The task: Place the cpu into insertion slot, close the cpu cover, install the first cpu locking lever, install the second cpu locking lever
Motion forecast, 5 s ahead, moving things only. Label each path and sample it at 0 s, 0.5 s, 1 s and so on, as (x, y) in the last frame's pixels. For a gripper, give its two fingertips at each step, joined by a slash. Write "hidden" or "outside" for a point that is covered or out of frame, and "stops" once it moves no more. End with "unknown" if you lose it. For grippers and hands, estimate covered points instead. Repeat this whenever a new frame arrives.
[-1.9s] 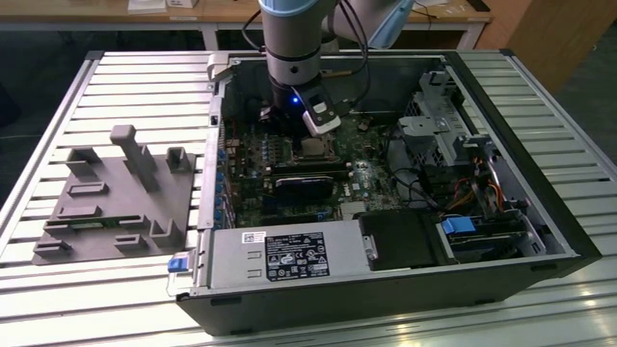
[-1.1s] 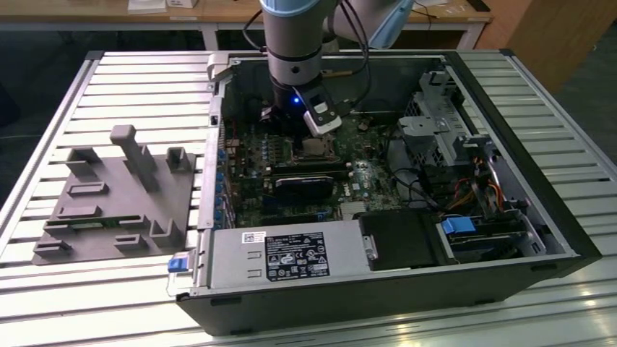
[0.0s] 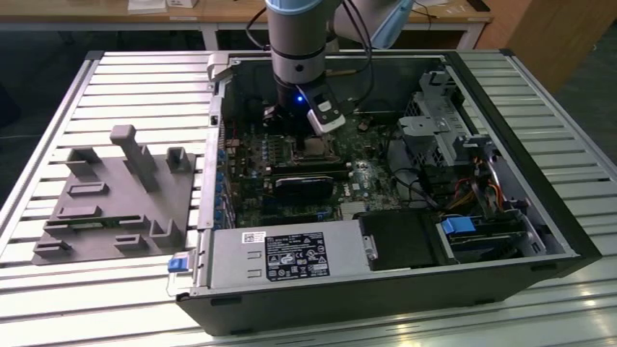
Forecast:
gripper: (302, 145)/(302, 145) (302, 143)/(302, 143) (307, 143)/(307, 143) (314, 143)/(314, 143) (315, 143)/(315, 143) (315, 140)/(315, 140) (316, 136)/(315, 136) stops

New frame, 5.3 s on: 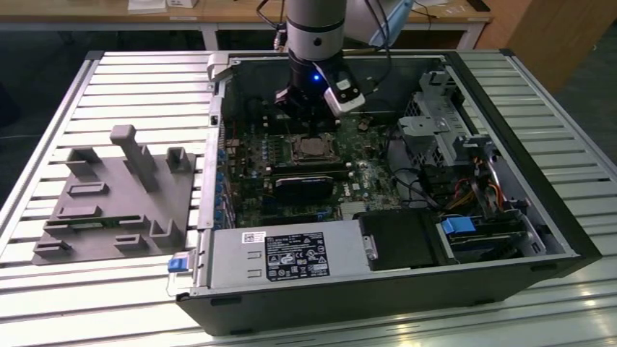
second metal CPU locking lever: (277, 136) (277, 136) (277, 136) (277, 136) (277, 136) (278, 135) (281, 131) (284, 127) (287, 125) (290, 124) (292, 124)
gripper: (314, 133)/(313, 133) (308, 134)/(308, 134) (301, 134)/(301, 134) (294, 134)/(294, 134) (289, 134)/(289, 134) (286, 134)/(286, 134) (284, 131)/(284, 131) (281, 127)/(281, 127) (280, 123)/(279, 123) stops

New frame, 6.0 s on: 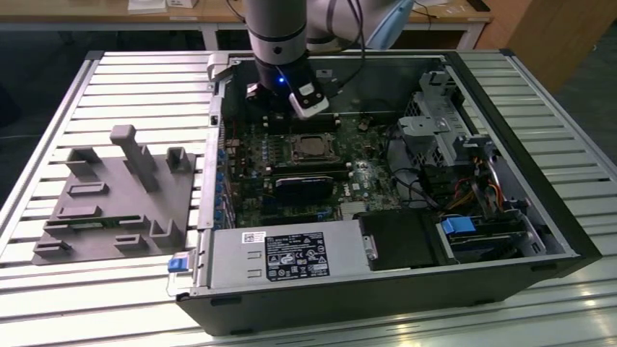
gripper: (289, 121)/(289, 121) (298, 121)/(298, 121) (309, 120)/(309, 120) (314, 120)/(314, 120) stops

